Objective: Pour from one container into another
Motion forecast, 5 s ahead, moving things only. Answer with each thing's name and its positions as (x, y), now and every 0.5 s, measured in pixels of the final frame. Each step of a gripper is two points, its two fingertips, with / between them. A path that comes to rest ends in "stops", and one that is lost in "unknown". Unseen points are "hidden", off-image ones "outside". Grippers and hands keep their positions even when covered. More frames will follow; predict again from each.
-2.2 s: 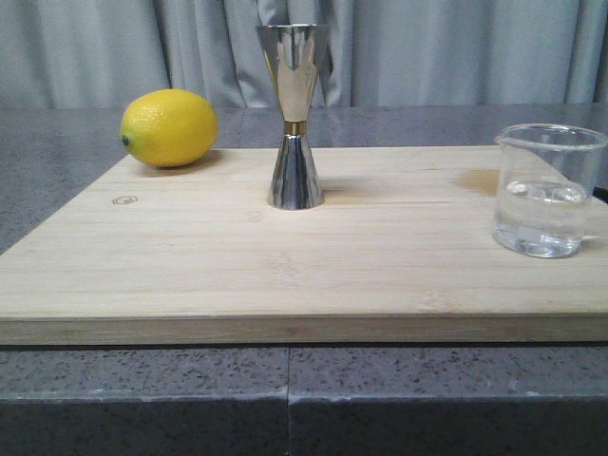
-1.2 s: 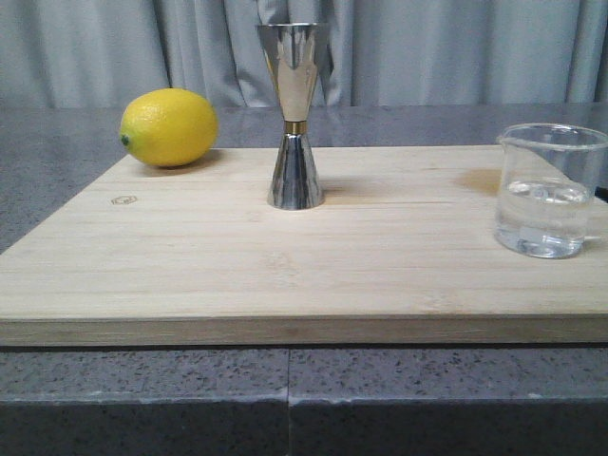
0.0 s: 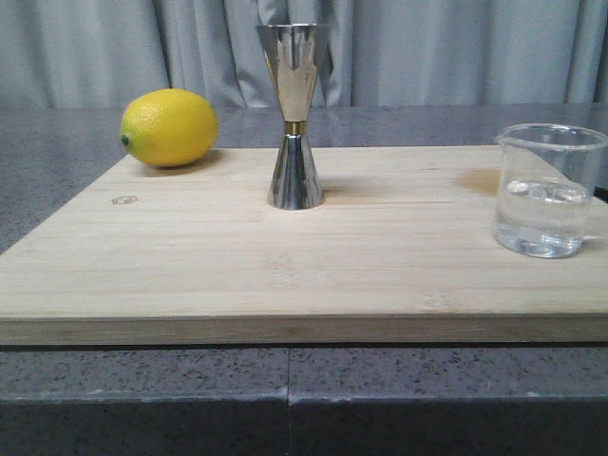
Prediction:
robot's left gripper: outside outside outside outside outside (46, 66)/(67, 60) (151, 85)/(157, 80) (210, 98)/(220, 102) (274, 109)/(285, 119) (327, 120)/(340, 132) (330, 123)/(337, 130)

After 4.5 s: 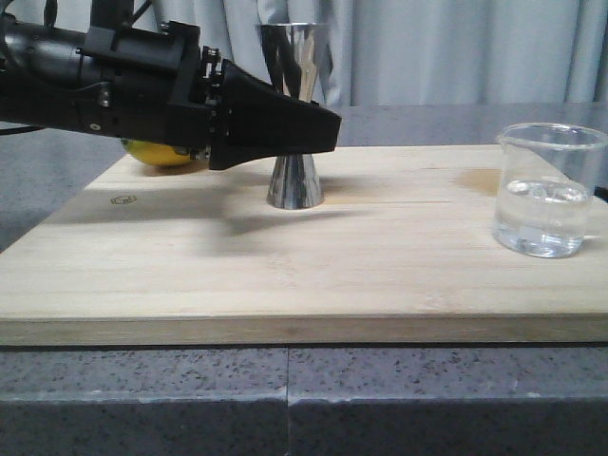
steel jigger: (295, 115) (295, 115) (295, 116) (296, 109) (297, 101) (298, 96) stops
small glass beaker: (546, 190) (546, 190) (546, 190) (546, 190) (546, 190) (546, 190) (546, 190) (546, 190) (543, 190) (516, 132) (487, 24)
robot's left gripper: (327, 120)/(340, 132) (330, 123)/(337, 130) (331, 124)/(335, 129) (333, 109)/(338, 113) stops
robot's right gripper: outside outside outside outside (604, 44)/outside (568, 99)/outside (526, 169)/(597, 153) (477, 203)/(545, 185) (488, 196)/(534, 184) (470, 155)/(515, 145) (448, 24)/(492, 12)

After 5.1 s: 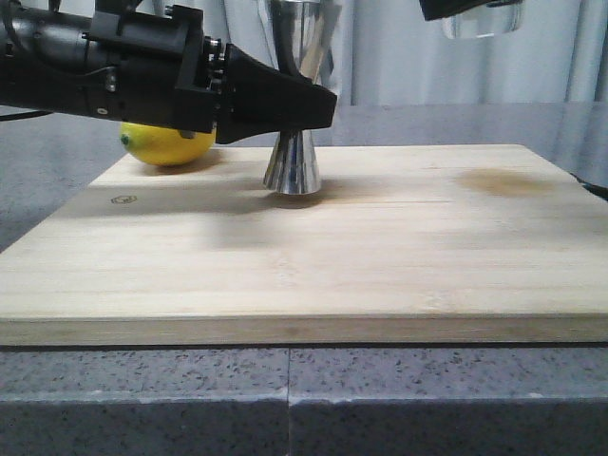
small glass beaker: (482, 0) (432, 0) (382, 0) (381, 0) hidden hidden hidden hidden hidden hidden hidden
robot's right gripper: (447, 2)/outside outside (364, 11)/outside (369, 24)/outside (361, 20)/outside (373, 15)/outside (368, 7)/outside outside outside outside outside

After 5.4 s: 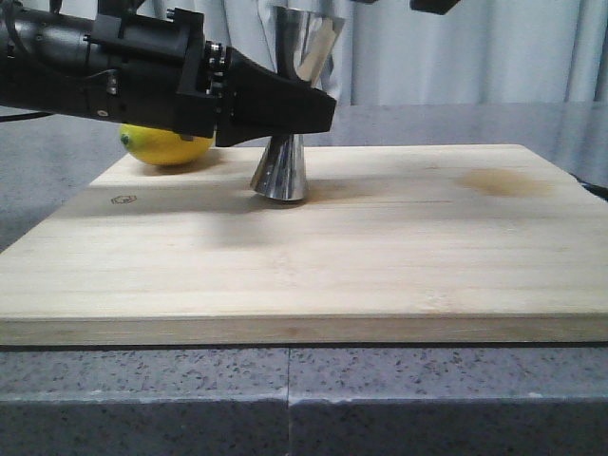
small glass beaker: hidden hidden hidden hidden hidden hidden (523, 73) (521, 124) (512, 134) (506, 136) (506, 136)
robot's right gripper: outside outside outside outside outside (472, 5)/outside (510, 89)/(556, 83) (494, 133)/(538, 128) (477, 147)/(520, 140) (469, 119)/(539, 107) (488, 37)/(563, 27)

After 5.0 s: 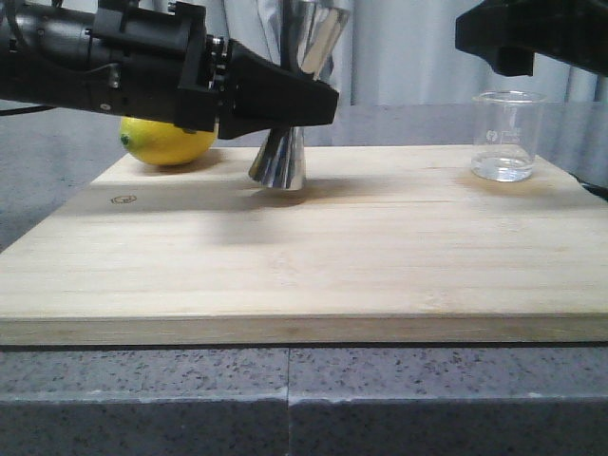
steel jigger: (297, 92) (302, 70) (302, 81) (301, 92) (301, 99) (301, 101) (301, 104) (300, 106) (299, 106) (294, 107) (286, 109)
robot's left gripper: (334, 101)/(338, 106) (339, 77)/(343, 82) (339, 99)/(344, 103) (339, 106)/(344, 110) (339, 106)/(344, 111) (338, 110)/(342, 115) (338, 111)/(342, 115) (338, 115)/(342, 119) (334, 117)/(338, 121) (335, 118)/(338, 123) (334, 122)/(338, 128)

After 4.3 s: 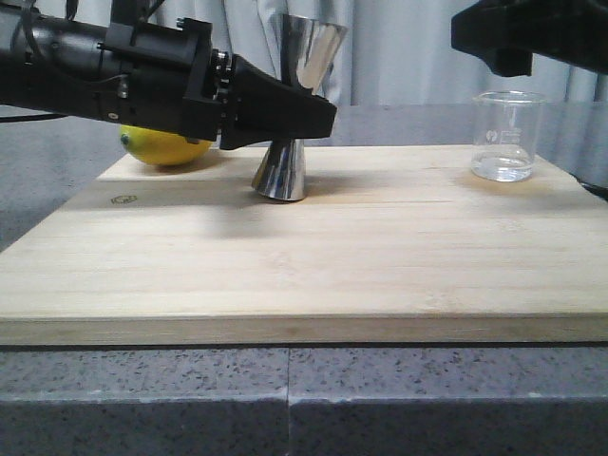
steel jigger: (297, 106) (289, 108) (281, 110) stops
robot's left gripper: (334, 118)/(338, 122) (335, 119)/(339, 124) (334, 123)/(338, 129) (332, 123)/(340, 134) (325, 135)/(336, 148) (302, 126)/(314, 143) (252, 85)/(263, 101) outside/(32, 1) outside outside outside
robot's right gripper: (484, 36)/(558, 23) (484, 37)/(558, 22) (484, 37)/(558, 22) (484, 37)/(558, 22) (484, 36)/(558, 22) (484, 36)/(558, 21) (484, 2)/outside outside outside outside outside

